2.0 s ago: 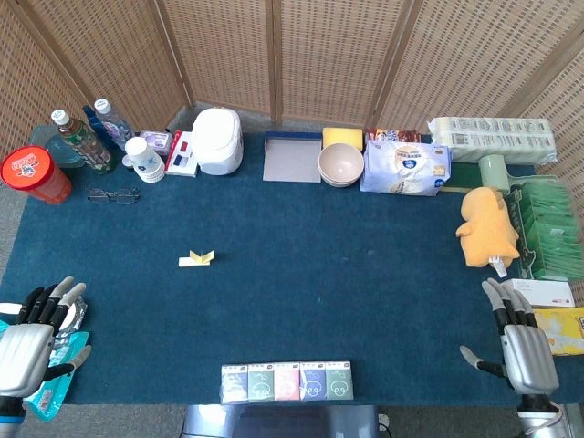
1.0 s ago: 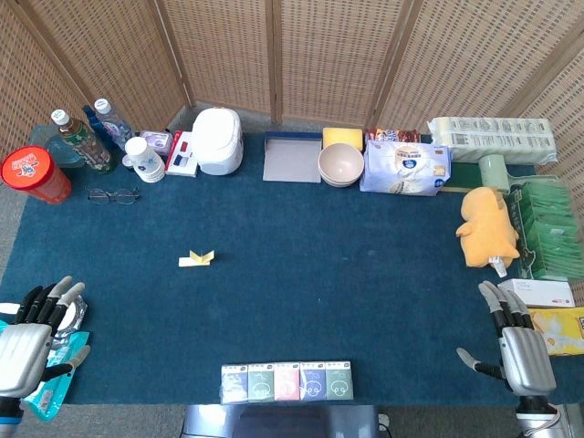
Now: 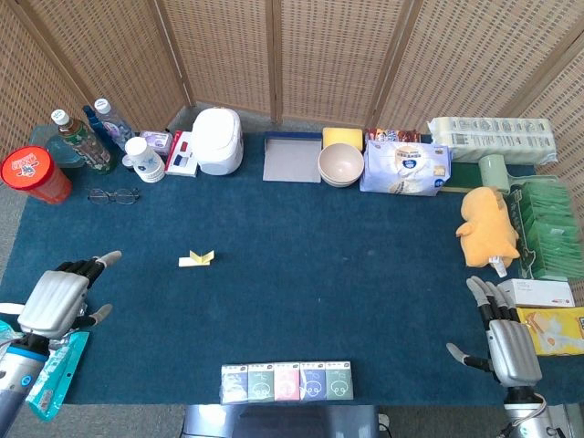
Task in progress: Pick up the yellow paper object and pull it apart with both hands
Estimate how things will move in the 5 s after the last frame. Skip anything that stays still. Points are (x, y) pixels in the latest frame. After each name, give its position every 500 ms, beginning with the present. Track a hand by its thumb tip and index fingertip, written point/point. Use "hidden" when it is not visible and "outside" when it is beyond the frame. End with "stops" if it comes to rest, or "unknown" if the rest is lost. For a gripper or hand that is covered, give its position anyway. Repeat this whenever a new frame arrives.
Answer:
folded yellow paper strip: (202, 257) (202, 257) (202, 257) (202, 257) (202, 257) (202, 257) (202, 257) (201, 258) (201, 259) (195, 266) (199, 269)
left robot hand: (109, 307)/(120, 254) (134, 281)/(146, 244) (146, 273)/(154, 247) (156, 269)/(164, 248) (167, 268)/(174, 251) (175, 269)/(181, 254) (180, 267)/(187, 254) (182, 267)/(187, 254) (182, 267)/(185, 255) stops
right robot hand: (448, 345)/(469, 280) (444, 341)/(464, 277) (439, 338)/(457, 274) (438, 337)/(456, 273) (439, 336)/(458, 272) (441, 336)/(460, 273) stops

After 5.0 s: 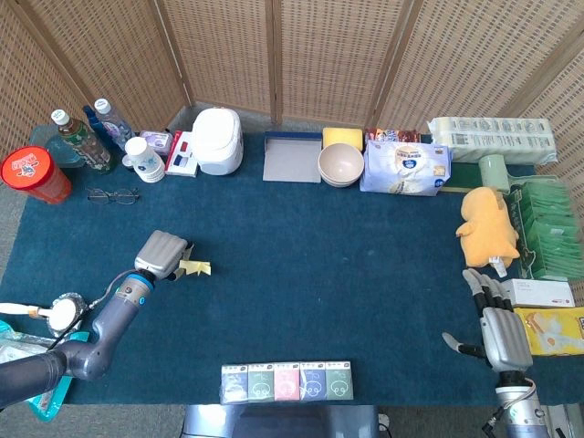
yellow sticky note pad: (194, 265) (193, 261) (208, 266) (218, 270) (227, 269) (236, 268) (243, 271) (250, 275) stops
folded yellow paper strip: (199, 269) (194, 267) (207, 274) (217, 280) (225, 280) (235, 278) (242, 281) (249, 284) stops
left robot hand: (182, 270)/(185, 259) (180, 266)/(183, 255) (194, 267)/(198, 257) (205, 268)/(210, 260) (213, 267)/(219, 259) (222, 265)/(227, 257) (229, 268)/(235, 260) (236, 270)/(241, 263) stops
right robot hand: (443, 334)/(464, 271) (423, 325)/(442, 260) (378, 317)/(388, 250) (346, 307)/(354, 238) (328, 300)/(333, 240) (312, 301)/(310, 260) (295, 303)/(289, 260) (277, 310)/(268, 268) (269, 311)/(257, 273) (268, 304)/(253, 274) (265, 302)/(251, 277)

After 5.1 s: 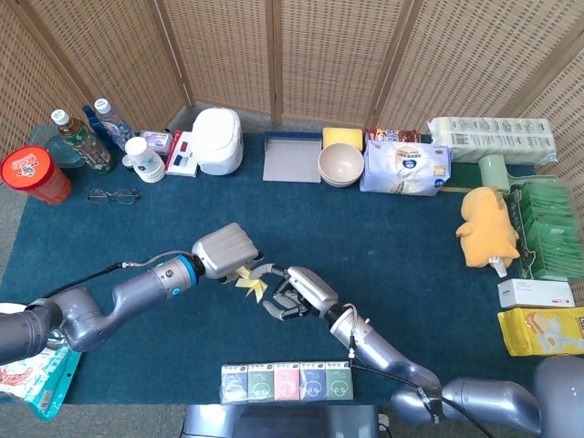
yellow sticky note pad: (253, 277) (254, 280) (255, 280) (255, 280) (255, 283) (255, 284) (255, 284) (253, 284) (246, 282) (238, 275) (238, 270)
folded yellow paper strip: (252, 287) (254, 288) (258, 289) (260, 292) (261, 294) (261, 295) (262, 294) (261, 294) (260, 294) (269, 293) (279, 296)
left robot hand: (239, 273)/(245, 266) (241, 275)/(247, 268) (242, 275)/(248, 268) (242, 276)/(248, 268) (243, 279)/(249, 271) (243, 279)/(249, 272) (243, 279)/(249, 272) (241, 279)/(247, 272) (237, 279)/(243, 272) (230, 277)/(237, 270) (217, 270)/(225, 261)
right robot hand: (265, 302)/(250, 277) (263, 303)/(249, 279) (262, 304)/(248, 284) (262, 304)/(251, 290) (261, 304)/(253, 295) (261, 303)/(255, 298) (260, 303)/(257, 299) (260, 302)/(258, 298) (262, 299)/(260, 296) (268, 296)/(265, 293) (282, 291)/(277, 275)

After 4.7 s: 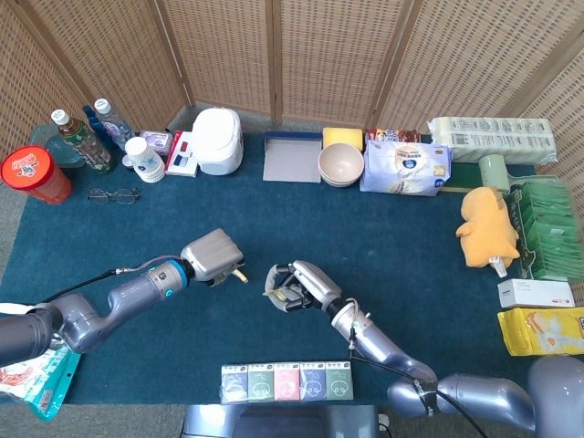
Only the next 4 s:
yellow sticky note pad: (235, 271) (241, 269) (246, 267) stops
folded yellow paper strip: (276, 293) (281, 297) (285, 301) stops
left robot hand: (226, 276)/(234, 268) (212, 267)/(220, 256) (193, 259)/(200, 248) (149, 265)/(151, 260) (101, 289)/(103, 282) (70, 313)/(68, 282) (56, 332)/(45, 275) (58, 341)/(38, 279) (64, 337)/(46, 276)
right robot hand: (270, 295)/(267, 291) (290, 288)/(284, 264) (312, 281)/(303, 240) (345, 272)/(341, 230) (388, 276)/(389, 233) (428, 290)/(433, 247) (456, 306)/(462, 264) (465, 318)/(473, 274) (468, 318)/(476, 275)

